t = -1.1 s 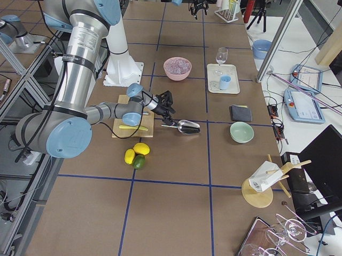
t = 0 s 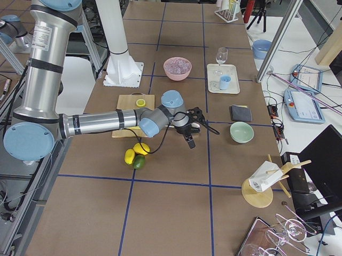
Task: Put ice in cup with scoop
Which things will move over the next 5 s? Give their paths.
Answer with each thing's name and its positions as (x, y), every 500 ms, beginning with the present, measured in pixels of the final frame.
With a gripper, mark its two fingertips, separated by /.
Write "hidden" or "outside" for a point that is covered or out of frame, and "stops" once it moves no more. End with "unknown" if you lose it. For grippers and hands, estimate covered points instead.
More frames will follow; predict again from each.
robot's left gripper: outside/(199, 4) outside outside outside outside stops
robot's right gripper: (186, 134)/(192, 147) (183, 143)/(189, 158) (177, 142)/(182, 158) (179, 140)/(184, 156) (184, 137)/(189, 153) (185, 138)/(188, 155) (184, 145)/(186, 161) (179, 157)/(182, 175) (178, 155)/(180, 173) (179, 155)/(182, 173) (181, 153)/(185, 170)

